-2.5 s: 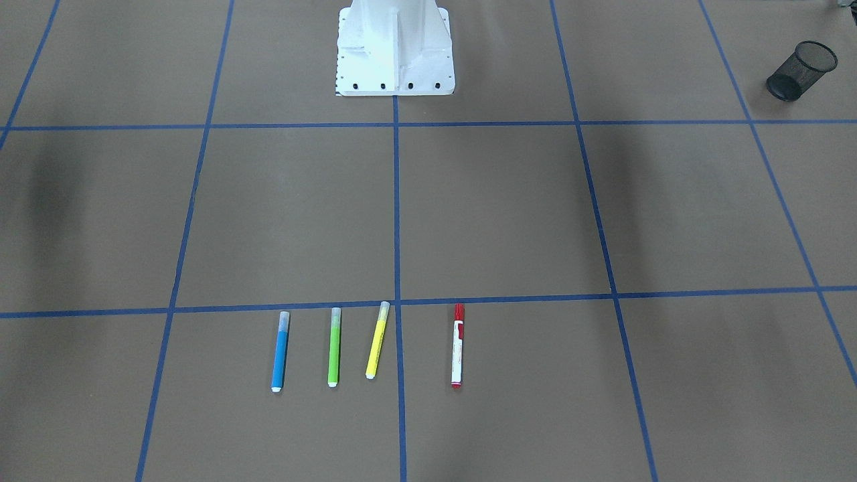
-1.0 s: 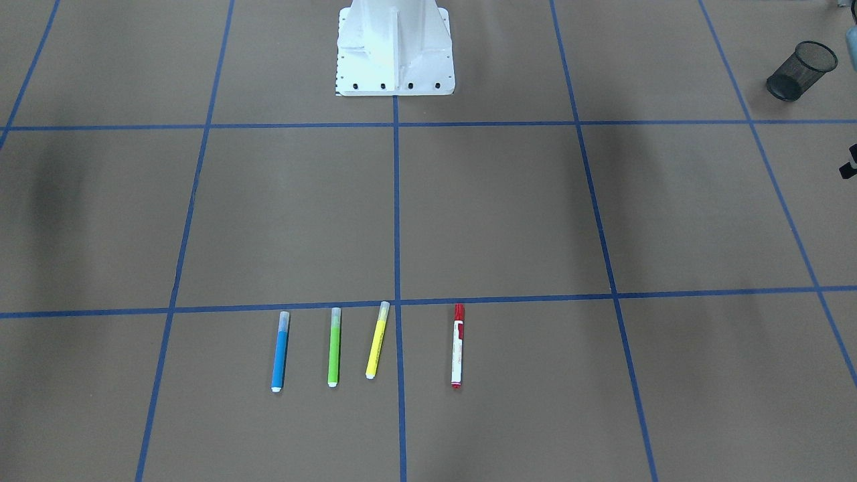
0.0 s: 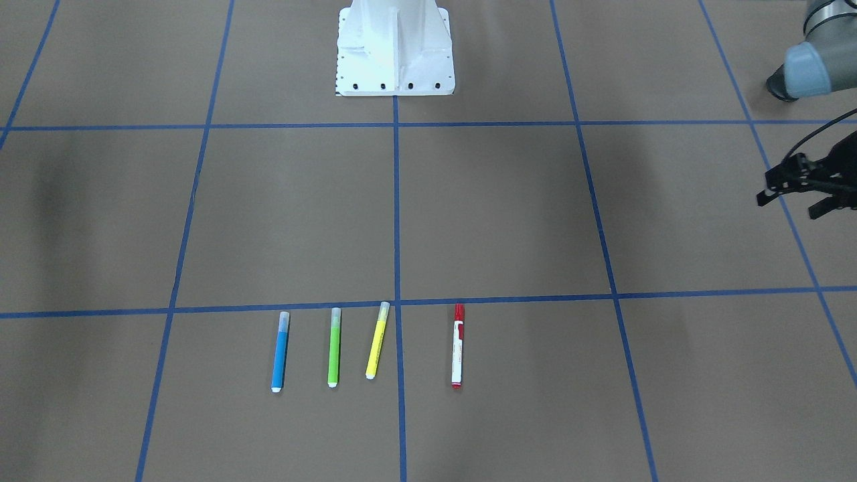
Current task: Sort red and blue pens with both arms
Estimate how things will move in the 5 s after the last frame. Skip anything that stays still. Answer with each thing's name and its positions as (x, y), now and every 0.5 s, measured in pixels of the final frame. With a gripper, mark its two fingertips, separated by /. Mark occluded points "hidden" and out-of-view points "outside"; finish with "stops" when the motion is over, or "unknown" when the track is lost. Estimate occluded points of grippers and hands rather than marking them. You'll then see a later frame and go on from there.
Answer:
red and white marker: (458, 345) (458, 345) (458, 345) (458, 345) (458, 345) (458, 345) (458, 345) (460, 347) (462, 349) (464, 350) (578, 327)
robot's left gripper: (793, 221)/(745, 208) (662, 255)/(614, 243) (556, 299)/(507, 286) (505, 324)/(457, 311) (489, 333)/(448, 322) (479, 332)/(441, 321) (472, 328)/(439, 319) (469, 326)/(439, 317) (460, 323)/(450, 320) (477, 325)/(468, 323) (581, 294)/(572, 293)
robot's right gripper: outside outside outside outside outside outside outside outside outside outside (7, 229)/outside

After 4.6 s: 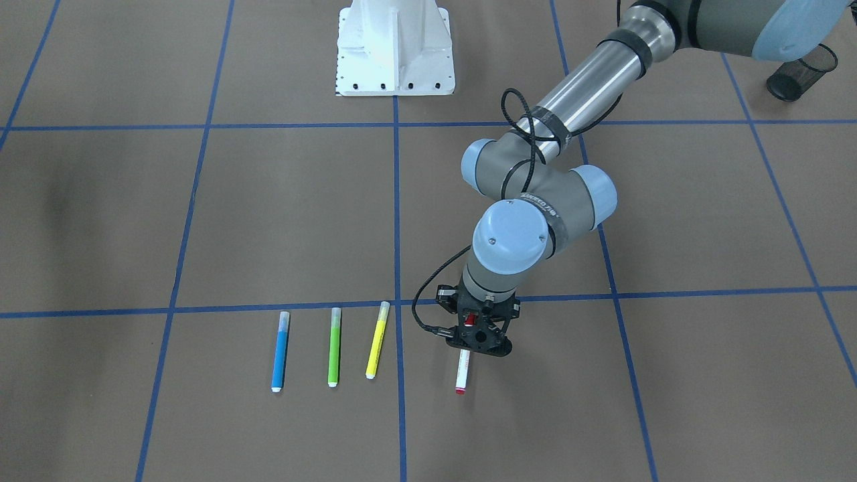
red and white marker: (465, 351) (617, 319) hidden hidden hidden hidden hidden (851, 28) (840, 25) (830, 23) (830, 30)
robot's left gripper: (495, 320)/(486, 319) (613, 290)/(604, 289) (753, 281)/(745, 283) outside outside outside outside/(855, 55) (827, 16)/(823, 20) (816, 6)/(812, 11) (814, 9)/(810, 14) (811, 16)/(808, 20)
robot's right gripper: outside (12, 229)/outside (26, 229)/outside (34, 230)/outside (40, 231)/outside (61, 229)/(2, 242) (79, 229)/(21, 241) (106, 229)/(49, 240) stops

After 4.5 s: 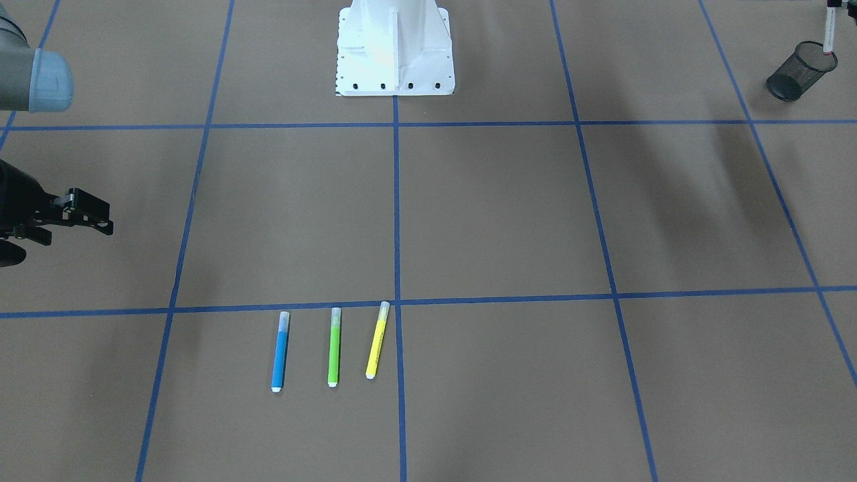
red and white marker: (830, 23) (830, 30) (829, 37) (827, 44) (818, 52) (810, 61) stops
robot's left gripper: (814, 9)/(810, 13) (811, 16)/(808, 20) (813, 27)/(810, 31) (813, 31)/(809, 35) (814, 28)/(807, 38) (829, 33)/(814, 54) outside/(856, 112) outside outside outside outside
robot's right gripper: (109, 230)/(52, 240) (109, 230)/(52, 240) (109, 229)/(52, 239) (109, 228)/(52, 238) (109, 227)/(52, 238) (109, 229)/(51, 240) (128, 236)/(69, 249) (175, 262)/(113, 272) (228, 304)/(171, 310) (280, 306)/(228, 307) (299, 320)/(253, 319)

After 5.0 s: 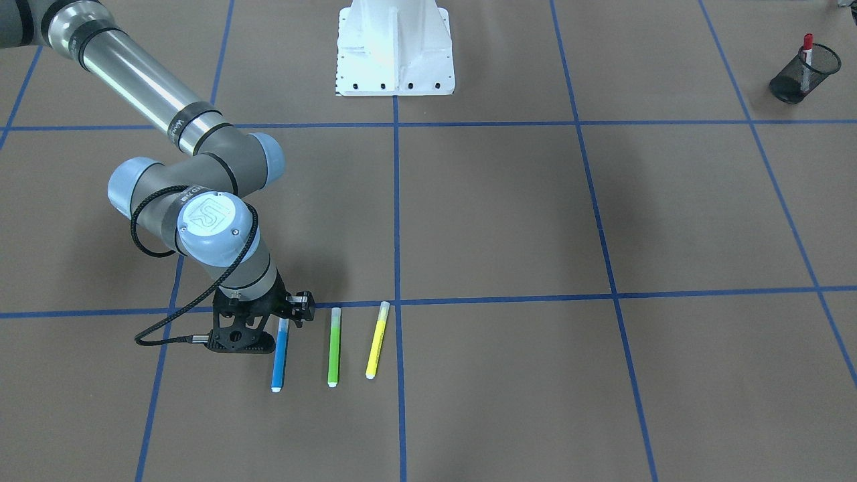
blue marker: (280, 352) (280, 352) (256, 354) (190, 359) (124, 364) hidden hidden hidden hidden hidden hidden
robot's left gripper: outside outside outside outside outside outside outside outside outside/(854, 240) stops
robot's right gripper: (299, 321)/(254, 319) (300, 320)/(265, 319) (290, 319)/(276, 319) (268, 322)/(259, 321) (151, 326)/(142, 325) (8, 318)/outside outside outside outside outside outside

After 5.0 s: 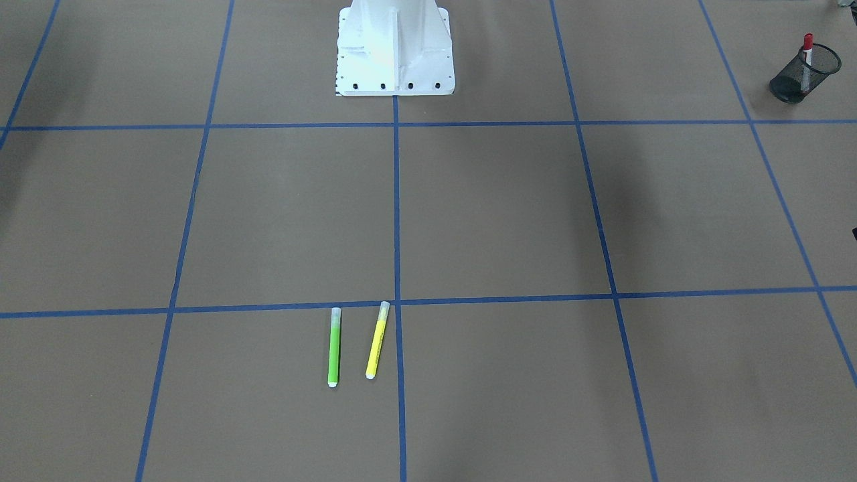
robot's left gripper: outside/(853, 240) outside/(853, 238) outside/(853, 238) outside/(853, 239) outside/(854, 241) outside/(855, 241) outside/(855, 241) outside/(856, 239) outside/(856, 227) outside outside

